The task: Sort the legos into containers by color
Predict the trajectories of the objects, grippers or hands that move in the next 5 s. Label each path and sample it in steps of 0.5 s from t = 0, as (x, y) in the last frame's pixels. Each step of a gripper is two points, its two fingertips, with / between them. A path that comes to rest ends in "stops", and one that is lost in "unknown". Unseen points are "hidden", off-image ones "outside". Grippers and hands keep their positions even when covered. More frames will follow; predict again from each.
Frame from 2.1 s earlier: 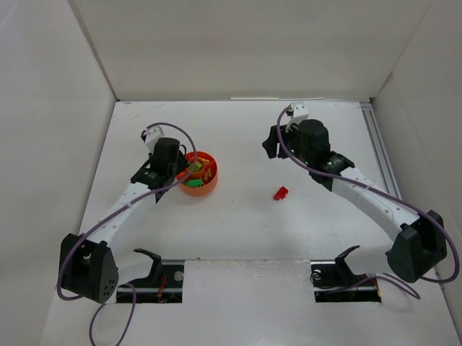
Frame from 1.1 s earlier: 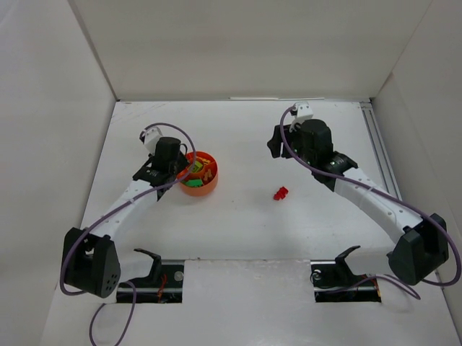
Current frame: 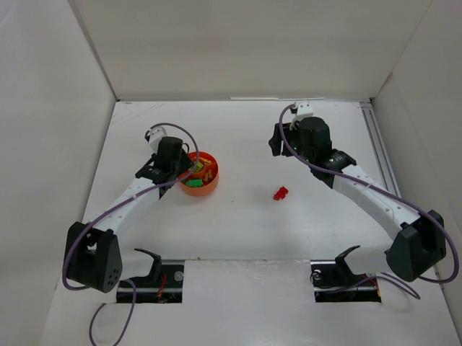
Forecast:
larger red lego: (283, 192) (283, 192) (283, 192) (283, 192) (284, 194) (280, 187) (230, 162) (188, 152) (173, 155) (175, 156) hidden
robot's left gripper: (179, 164)/(187, 159) (177, 166)/(188, 159) (161, 167)/(182, 150) (161, 175)/(183, 159) (163, 176)/(184, 160) (164, 176)/(186, 161) (156, 181)/(178, 164) (141, 183)/(162, 163) stops
robot's right gripper: (270, 141)/(286, 138) (270, 142)/(286, 138) (275, 178)/(293, 178) (276, 193)/(289, 194) (280, 191)/(287, 192) (276, 183)/(283, 182) (226, 157)/(233, 155) (179, 158)/(184, 154) (174, 163)/(178, 158) (176, 162)/(181, 157) (177, 166)/(184, 158)

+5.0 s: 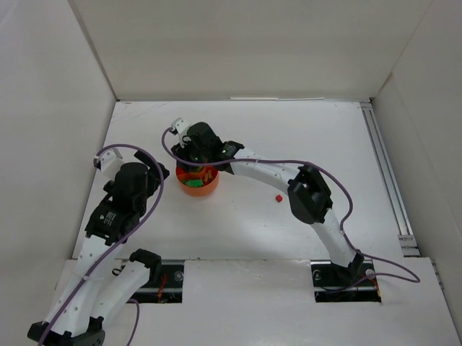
robot's left gripper: (140, 185)/(161, 165) (148, 181)/(170, 163) (211, 176)/(235, 172) (256, 193)/(277, 202) (270, 196)/(284, 205) (272, 197)/(282, 203) (278, 198)/(282, 200) (241, 166)/(246, 167) (178, 164)/(182, 162) (176, 166)/(180, 164) (177, 167)/(186, 162)
robot's right gripper: (177, 166)/(184, 158) (177, 156)/(189, 145) (282, 133)/(305, 135) (340, 153)/(366, 162) (334, 158)/(360, 166) stops

